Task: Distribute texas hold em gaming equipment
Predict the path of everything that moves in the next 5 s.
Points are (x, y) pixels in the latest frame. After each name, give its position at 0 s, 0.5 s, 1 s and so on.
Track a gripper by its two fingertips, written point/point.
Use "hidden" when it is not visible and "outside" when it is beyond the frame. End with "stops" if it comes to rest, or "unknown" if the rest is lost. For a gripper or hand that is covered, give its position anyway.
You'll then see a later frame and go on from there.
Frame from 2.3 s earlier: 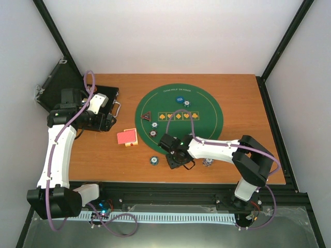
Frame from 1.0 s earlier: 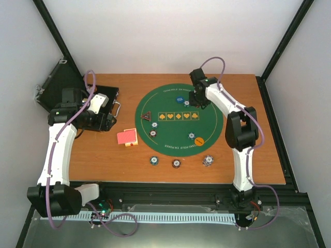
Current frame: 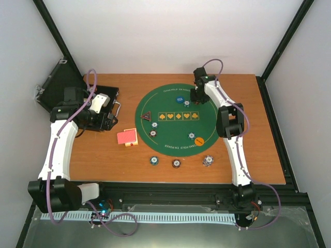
red and black poker chips: (176, 163) (176, 163) (176, 163) (176, 163) hidden hidden (176, 162) hidden hidden (202, 131) (202, 131)
robot's right gripper: (193, 101)/(199, 101) (192, 97)/(205, 98) (175, 139)/(189, 135) (168, 161)/(181, 155) (170, 164)/(181, 160) (172, 164)/(179, 161) (172, 159)/(179, 156) (193, 131)/(201, 130) (199, 131)/(206, 130) (198, 130)/(205, 130) (196, 129)/(211, 128)

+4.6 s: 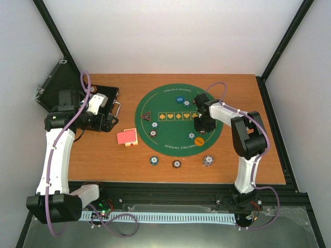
purple and white poker chip: (208, 160) (208, 160) (208, 160) (208, 160) (208, 160) (208, 160) (201, 149) (186, 139) (181, 136) stops
purple and white poker chip: (208, 161) (208, 161) (208, 161) (208, 161) (208, 161) (208, 160) (201, 151) (196, 153) stops
robot's right gripper: (198, 130)/(205, 130) (199, 127)/(213, 127) (201, 152)/(218, 152) (201, 157)/(215, 158) (202, 157)/(213, 157) (204, 157)/(212, 157) (201, 146)/(208, 147) (176, 125)/(180, 125) (160, 119)/(167, 118) (174, 133)/(186, 131) (183, 146)/(196, 144)

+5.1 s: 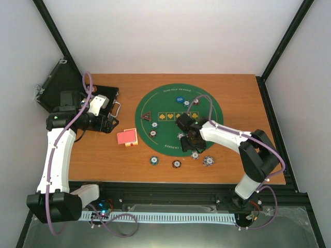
purple and white poker chip: (181, 136) (181, 136) (181, 136) (181, 136) (181, 136) (181, 136) (181, 136) (181, 136) (181, 136) (173, 130) (165, 121)
purple and white poker chip: (195, 155) (195, 155) (195, 155) (190, 148) (183, 140) (180, 135) (180, 135) (181, 136) (181, 136) (173, 129) (165, 120)
robot's right gripper: (185, 149)/(198, 147) (186, 154)/(198, 152) (189, 156)/(199, 154) (191, 155)/(198, 154) (179, 135)/(186, 134) (177, 134)/(183, 133) (177, 135)/(184, 134) (176, 136)/(186, 135) (177, 137)/(184, 136) (168, 132)/(175, 130) (161, 121)/(167, 120)

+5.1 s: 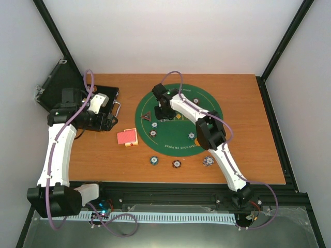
purple and white poker chip: (163, 119) (160, 116) (156, 117) stops
purple and white poker chip: (163, 118) (160, 116) (156, 117) stops
purple and white poker chips: (208, 161) (208, 161) (208, 161) (208, 161) (208, 161) (208, 161) (208, 161) (208, 161) (208, 161) (199, 146) (188, 126)
robot's right gripper: (159, 119)/(165, 118) (154, 117)/(161, 116) (150, 118)/(160, 117) (166, 115)/(180, 113) (197, 153)/(215, 152) (199, 157)/(215, 157) (201, 159)/(214, 159) (203, 160)/(212, 160) (204, 159)/(212, 159) (198, 141)/(206, 141) (180, 113)/(187, 112)

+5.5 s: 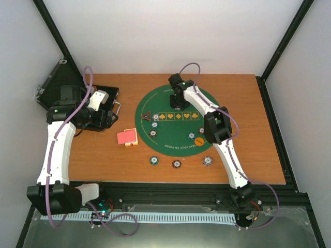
purple and white poker chips: (207, 161) (207, 161) (207, 161) (207, 161) (207, 161) (207, 160) (207, 159) (201, 150) (193, 147) (188, 146) (188, 146)
robot's left gripper: (100, 111)/(117, 118) (100, 112)/(117, 118) (100, 112)/(117, 118) (100, 112)/(117, 118) (100, 112)/(117, 119) (100, 113)/(117, 120) (100, 113)/(117, 120) (100, 113)/(117, 120) (100, 114)/(117, 121) (106, 122)/(119, 132) (117, 132)/(122, 149)
robot's right gripper: (174, 107)/(181, 107) (173, 108)/(181, 108) (171, 105)/(181, 105) (188, 142)/(203, 142) (200, 158)/(215, 159) (203, 158)/(212, 159) (204, 158)/(212, 159) (198, 143)/(206, 144) (186, 146)/(194, 145) (183, 144)/(192, 144) (177, 133)/(192, 133)

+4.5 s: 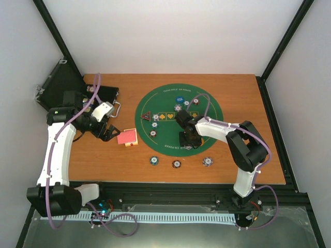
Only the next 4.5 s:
red-backed deck of cards: (126, 137) (126, 137) (126, 137) (126, 137) (126, 137) (126, 137) (126, 137) (127, 137) (126, 134) (128, 129)
robot's left gripper: (106, 122)/(119, 133) (117, 132)/(122, 149) (121, 131)/(122, 149) (122, 131)/(122, 148) (123, 129)/(123, 146) (123, 130)/(123, 146) (123, 132)/(124, 147) (123, 134)/(123, 145) (122, 131)/(122, 143) (124, 126)/(125, 139)
robot's right gripper: (183, 144)/(192, 144) (177, 133)/(192, 133) (175, 133)/(190, 133) (173, 133)/(188, 134) (171, 136)/(185, 136) (170, 137)/(184, 136) (170, 137)/(184, 137) (171, 137)/(183, 137) (167, 137)/(178, 137) (144, 134)/(154, 137)

